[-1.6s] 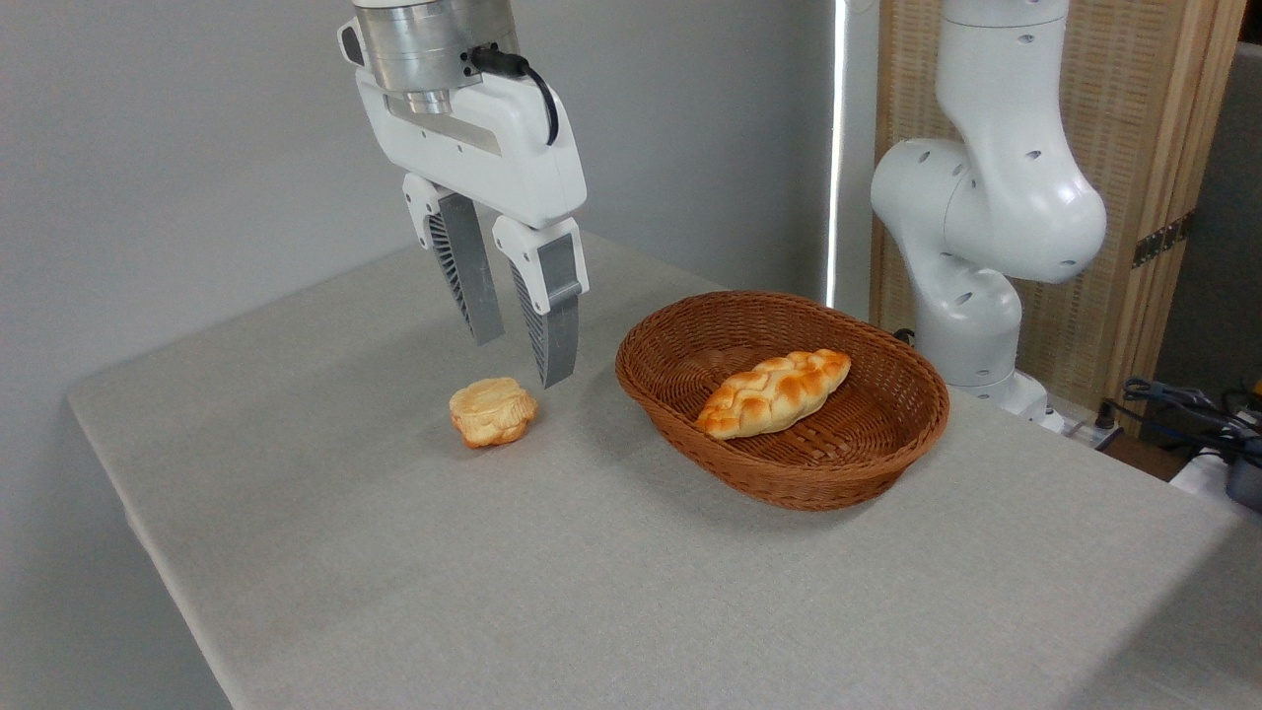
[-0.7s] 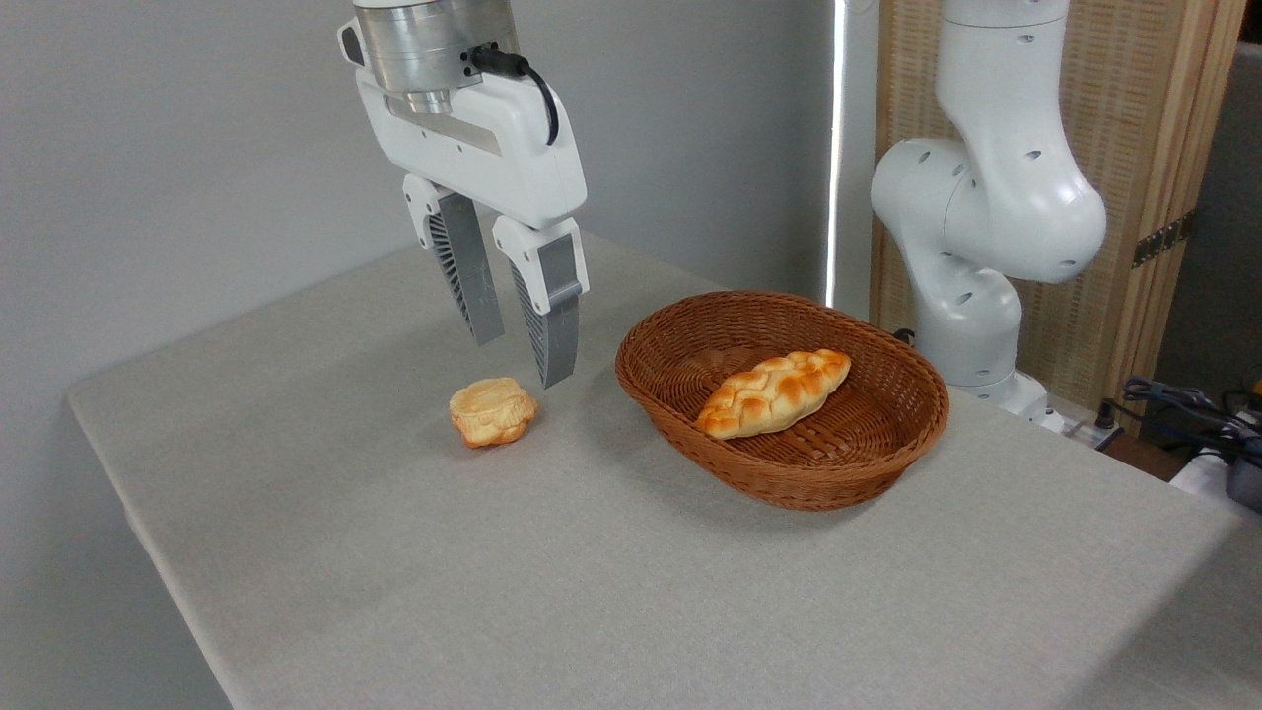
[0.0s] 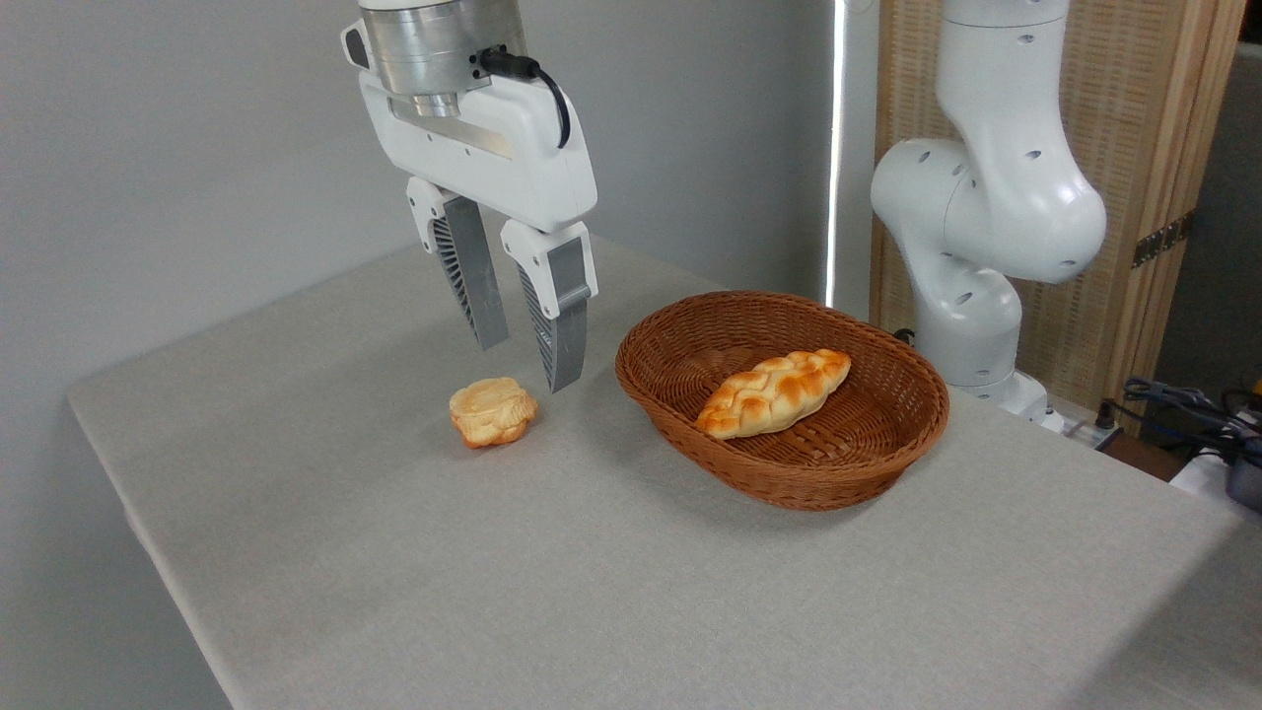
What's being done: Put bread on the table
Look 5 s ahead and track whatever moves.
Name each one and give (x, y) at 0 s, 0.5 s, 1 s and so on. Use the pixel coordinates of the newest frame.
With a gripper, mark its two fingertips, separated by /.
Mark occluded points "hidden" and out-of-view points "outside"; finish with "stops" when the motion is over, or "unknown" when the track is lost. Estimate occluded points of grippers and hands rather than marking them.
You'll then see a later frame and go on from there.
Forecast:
robot gripper: (491, 347)/(560, 391) (574, 333)/(639, 375) (658, 318)/(718, 359) (719, 320)/(774, 360) (745, 346)/(796, 386) (765, 369)/(812, 402) (767, 372)/(816, 406) (770, 375)/(819, 409) (773, 379)/(822, 413) (776, 383)/(825, 417) (781, 388)/(823, 417)

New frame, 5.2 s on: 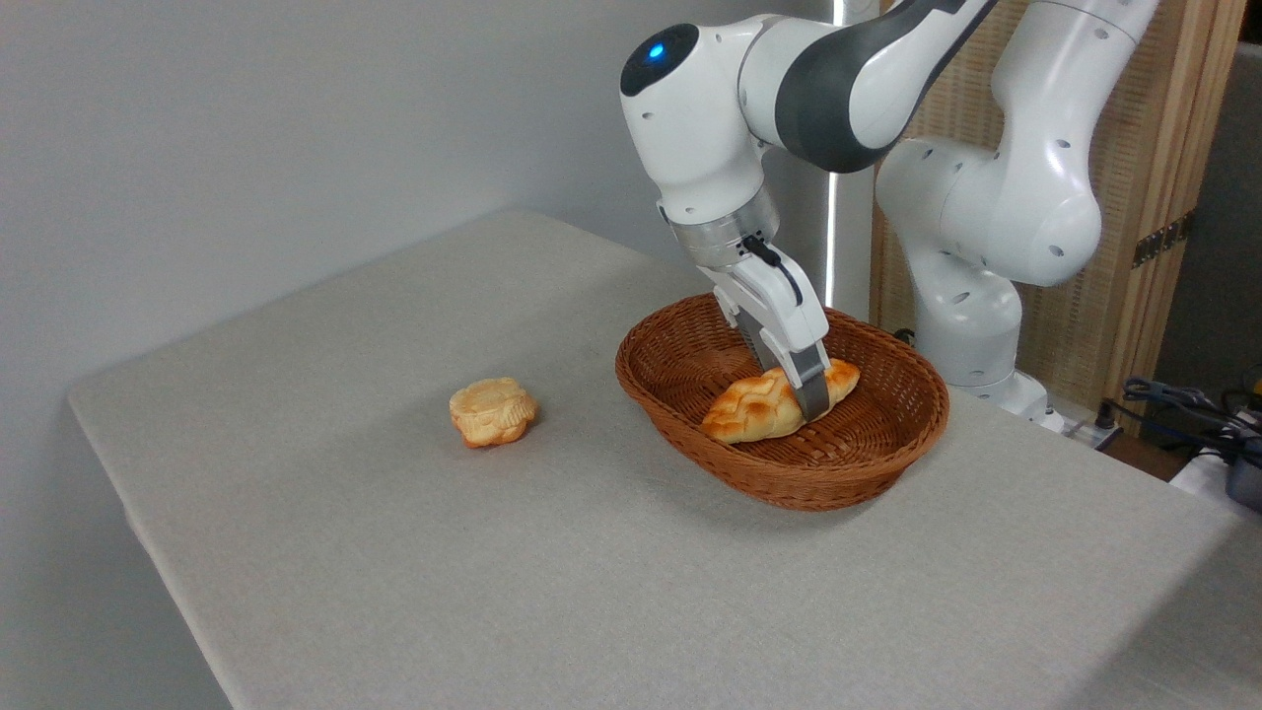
long braided bread loaf: (779, 400) (781, 396) (740, 372) (699, 348) (645, 355) (570, 408) (496, 461) (482, 482) (487, 504) (493, 527) (493, 527)
robot gripper: (789, 394)/(816, 416) (789, 387)/(816, 406) (749, 364)/(779, 384) (708, 341)/(742, 362) (656, 348)/(688, 372) (587, 400)/(608, 428) (517, 451)/(529, 484) (504, 473)/(513, 506) (505, 474)/(509, 515) (488, 444)/(501, 495) (444, 396)/(493, 444)

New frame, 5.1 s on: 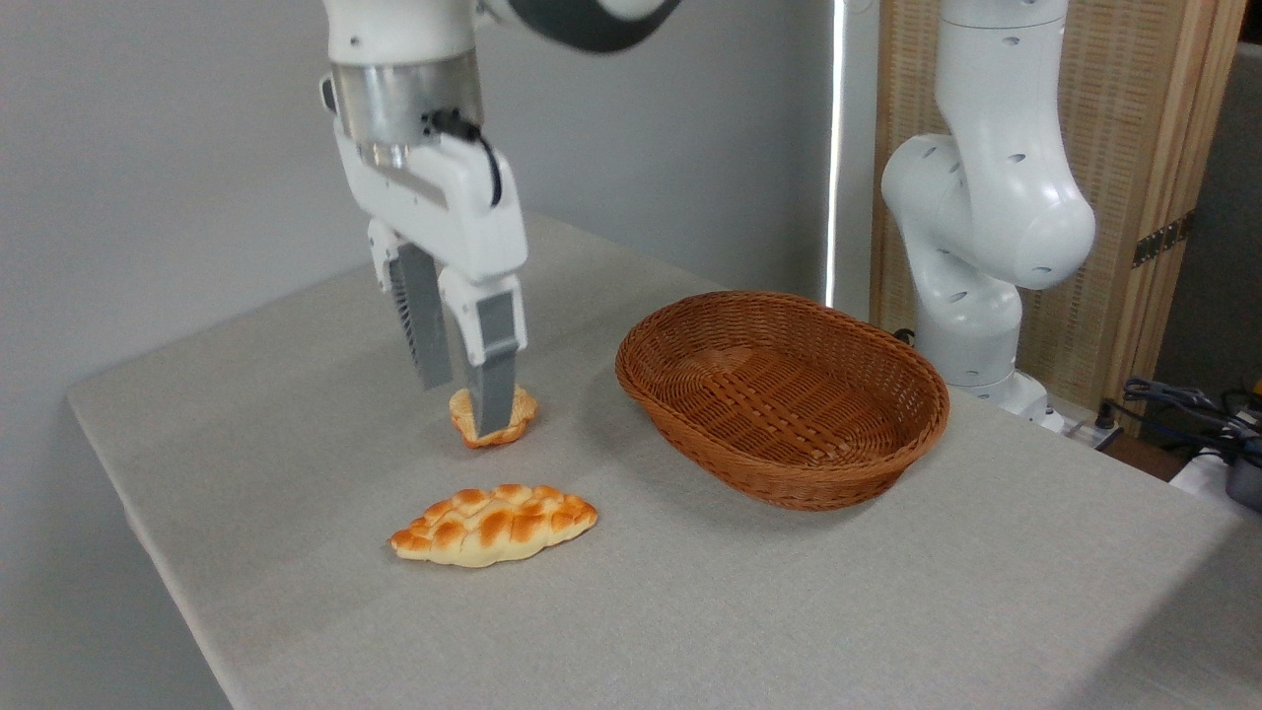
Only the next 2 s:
robot gripper: (436, 387)/(491, 434) (440, 359)/(511, 404) (447, 338)/(528, 381) (461, 341)/(537, 383) (473, 343)/(544, 385)

